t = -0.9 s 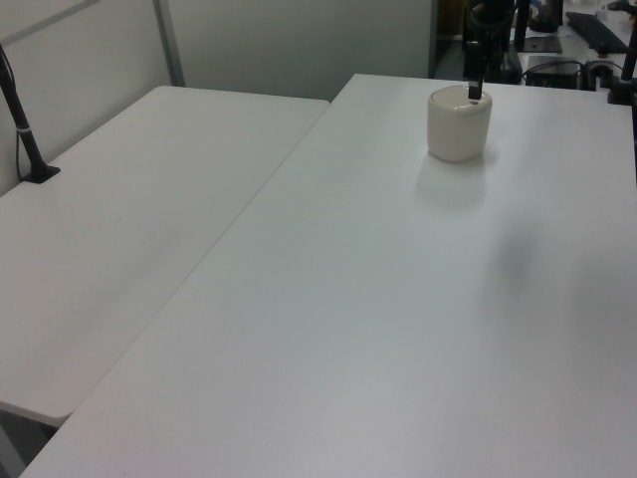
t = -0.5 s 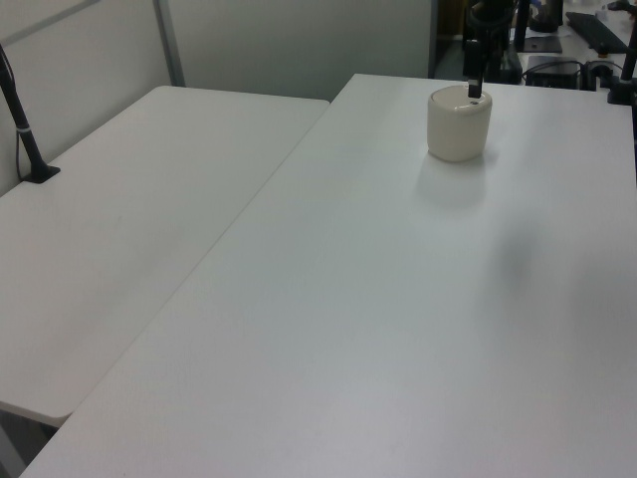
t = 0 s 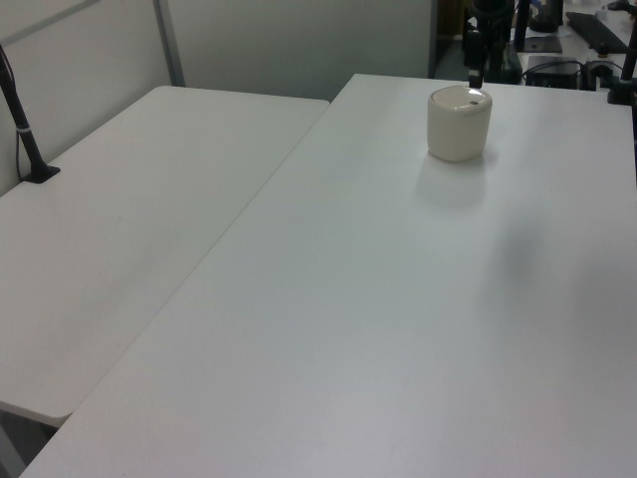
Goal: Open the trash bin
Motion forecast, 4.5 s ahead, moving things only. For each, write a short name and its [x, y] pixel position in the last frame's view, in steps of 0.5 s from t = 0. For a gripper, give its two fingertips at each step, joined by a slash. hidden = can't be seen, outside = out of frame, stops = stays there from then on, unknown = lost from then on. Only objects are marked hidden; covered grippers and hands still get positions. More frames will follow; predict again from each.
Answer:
small white trash bin: [459, 123] [459, 123] [459, 123] [459, 123] [459, 123] [466, 120] [471, 118] stops
gripper: [494, 71]/[476, 89] [482, 64]/[475, 68] [458, 75]/[454, 76] [456, 98]/[454, 98] [455, 104]/[454, 105] [462, 100]/[461, 100] [470, 98]/[470, 98] [483, 93]/[483, 93] [488, 97]/[487, 97] [486, 81]/[484, 82]

